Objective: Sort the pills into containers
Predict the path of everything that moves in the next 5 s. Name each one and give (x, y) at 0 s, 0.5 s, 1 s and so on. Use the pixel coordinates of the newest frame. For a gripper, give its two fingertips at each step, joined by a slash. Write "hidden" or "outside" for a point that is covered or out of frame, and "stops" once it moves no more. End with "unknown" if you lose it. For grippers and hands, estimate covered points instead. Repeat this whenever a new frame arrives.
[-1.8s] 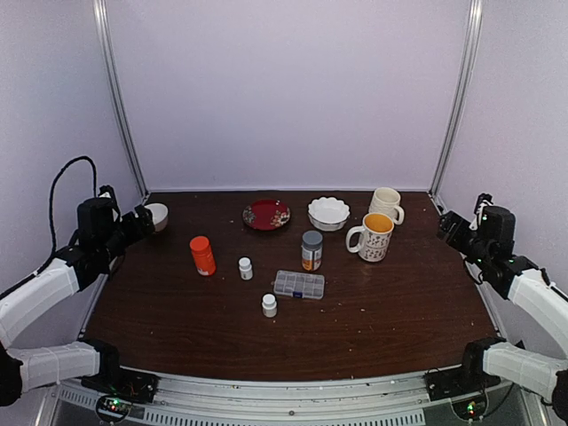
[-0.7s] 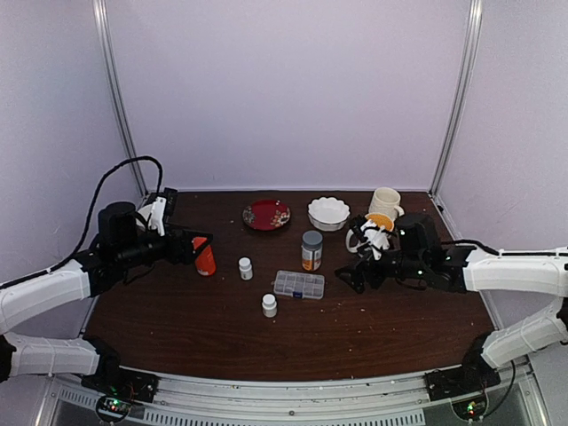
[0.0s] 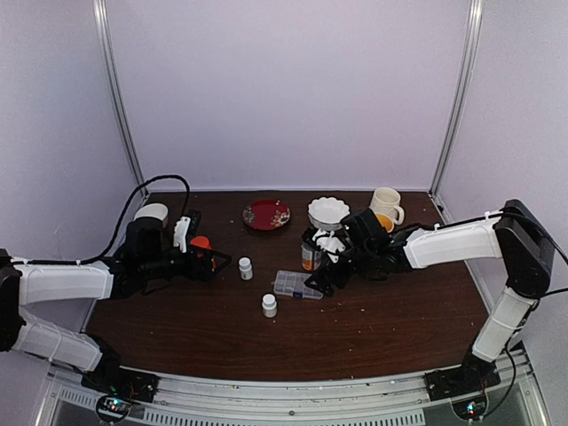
clear plastic pill organizer: (299, 285) (299, 285) (297, 287) (294, 288) (294, 288) (293, 264) (290, 238) (286, 237) (277, 257) (267, 268) (267, 267)
robot's left gripper: (211, 253)/(230, 259) (208, 249)/(228, 255) (202, 246)/(224, 252) (201, 245)/(223, 251) (200, 244)/(223, 250) (201, 244)/(223, 251) (213, 219)/(228, 233) (220, 200)/(225, 249) (240, 222)/(232, 272) (250, 242)/(241, 275) (248, 253)/(246, 262)
robot's right gripper: (306, 284)/(323, 259) (305, 292)/(322, 268) (302, 309)/(315, 282) (303, 301)/(318, 274) (301, 305)/(314, 280) (304, 295)/(316, 276) (294, 254)/(304, 238) (298, 254)/(298, 238) (293, 272)/(291, 257) (283, 281)/(282, 266) (281, 284)/(282, 263)

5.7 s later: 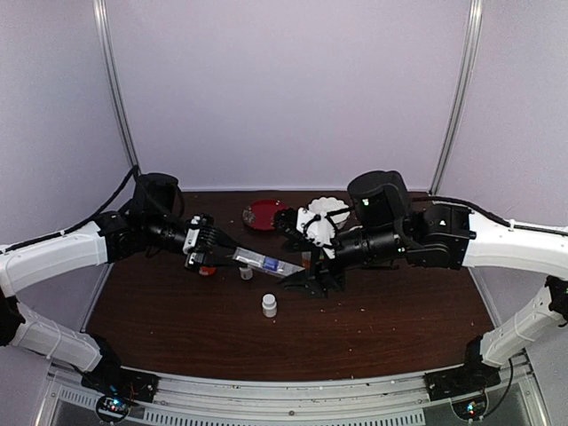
clear plastic pill organizer: (270, 264) (271, 260) (271, 255) (274, 250) (276, 246) (278, 243) (277, 255) (268, 277) (262, 291) (300, 321) (302, 320)
robot's left gripper: (249, 254)/(247, 264) (252, 247)/(250, 256) (252, 246)/(250, 255) (252, 248)/(250, 257) (265, 236)/(263, 244) (263, 232)/(263, 239) (259, 244)/(258, 251) (253, 259)/(250, 267) (257, 252)/(248, 273) (254, 235)/(248, 274) (214, 233)/(236, 248)
robot's right gripper: (278, 285)/(282, 250) (275, 271)/(280, 249) (271, 266)/(278, 243) (270, 264)/(274, 252) (283, 251)/(288, 240) (275, 268)/(293, 227) (300, 259)/(316, 223) (295, 293)/(303, 258) (291, 281)/(295, 269) (297, 283)/(303, 270) (299, 282)/(326, 264)

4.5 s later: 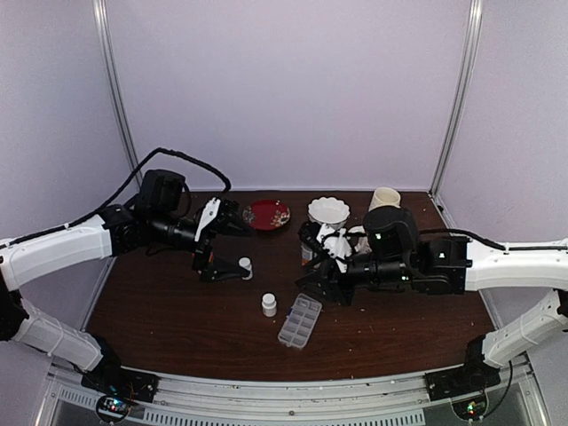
clear plastic pill organizer: (300, 321) (302, 320) (302, 320) (302, 320) (302, 320) (302, 320) (301, 312) (300, 301) (298, 291) (295, 282) (291, 282)
robot's left gripper: (254, 235)/(248, 274) (214, 233)/(236, 248) (220, 268)/(238, 274) (216, 261)/(236, 267) (207, 249)/(228, 260) (204, 248)/(226, 261) (204, 248)/(226, 261) (215, 260)/(234, 273) (251, 258)/(266, 267) (272, 249)/(283, 252) (279, 257)/(283, 258)
robot's right gripper: (297, 283)/(303, 270) (299, 282)/(326, 264) (306, 290)/(343, 287) (293, 289)/(331, 297) (283, 304)/(320, 315) (284, 311)/(319, 323) (291, 317)/(315, 326) (289, 293)/(313, 302) (283, 277)/(307, 281) (278, 279)/(302, 280) (276, 281)/(309, 280)

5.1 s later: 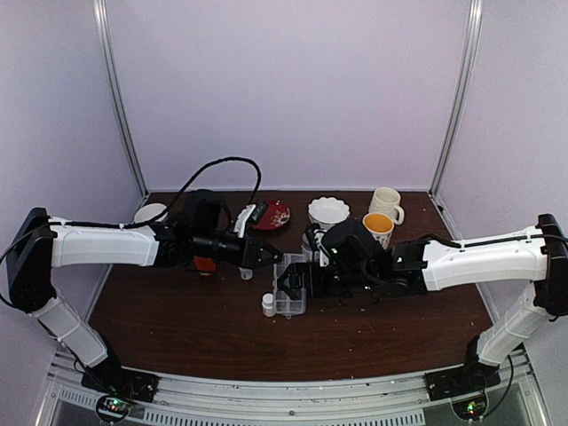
clear plastic pill organizer: (290, 284) (295, 277) (309, 269) (315, 267) (322, 266) (325, 268) (318, 289) (318, 303) stops
robot's left gripper: (278, 257)/(283, 258) (277, 254)/(282, 255) (281, 248)/(285, 249) (284, 246)/(288, 247) (291, 243)/(294, 243) (277, 243)/(290, 246) (255, 270)/(271, 281) (256, 285)/(273, 299) (256, 279)/(273, 292) (241, 266)/(261, 279) (201, 274)/(221, 280)
robot's right gripper: (279, 282)/(313, 280) (304, 279)/(338, 276) (333, 276)/(364, 273) (345, 279)/(360, 276) (343, 279)/(347, 278) (350, 276)/(351, 276) (336, 299)/(337, 299) (332, 304)/(339, 305) (337, 298)/(349, 299) (313, 276)/(328, 273) (260, 296)/(281, 285)

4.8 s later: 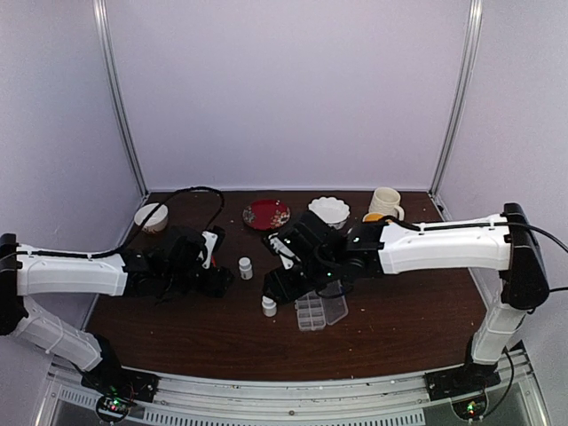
small white pill bottle: (269, 305) (269, 305) (269, 305) (269, 305) (269, 305) (269, 304) (268, 303) (266, 295) (261, 277) (255, 259) (254, 253)
robot's left gripper: (213, 270)/(233, 278) (191, 267)/(212, 272) (188, 263)/(209, 268) (188, 263)/(209, 267) (189, 264)/(210, 269) (189, 265)/(210, 271) (189, 266)/(211, 271) (199, 266)/(220, 274) (221, 250)/(241, 280) (242, 241)/(254, 276) (249, 243)/(256, 267)
robot's right gripper: (266, 291)/(285, 281) (258, 296)/(280, 284) (260, 303)/(279, 291) (262, 304)/(277, 295) (263, 301)/(273, 295) (262, 303)/(275, 295) (263, 302)/(273, 296) (262, 285)/(271, 280) (270, 245)/(280, 242) (258, 248)/(267, 245) (257, 246)/(266, 243)

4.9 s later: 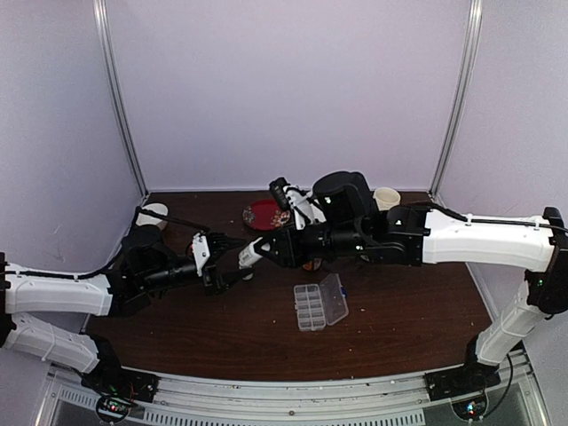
small white pill bottle: (254, 252) (255, 256) (258, 262) (259, 272) (260, 280) (262, 280) (261, 268) (258, 254) (257, 252) (258, 254) (258, 257)
robot's left gripper: (246, 242)/(254, 269) (250, 247)/(255, 262) (256, 261)/(258, 276) (258, 271)/(258, 286) (258, 279)/(257, 294) (260, 279)/(258, 295) (260, 265)/(260, 281) (254, 247)/(257, 262) stops
robot's right gripper: (257, 247)/(266, 244) (257, 247)/(266, 244) (261, 262)/(268, 256) (263, 275)/(264, 262) (270, 283)/(264, 270) (281, 285)/(269, 245) (274, 243)/(288, 218) (265, 256)/(287, 253) (258, 255)/(276, 255) (261, 253)/(274, 253) (264, 253)/(273, 252)

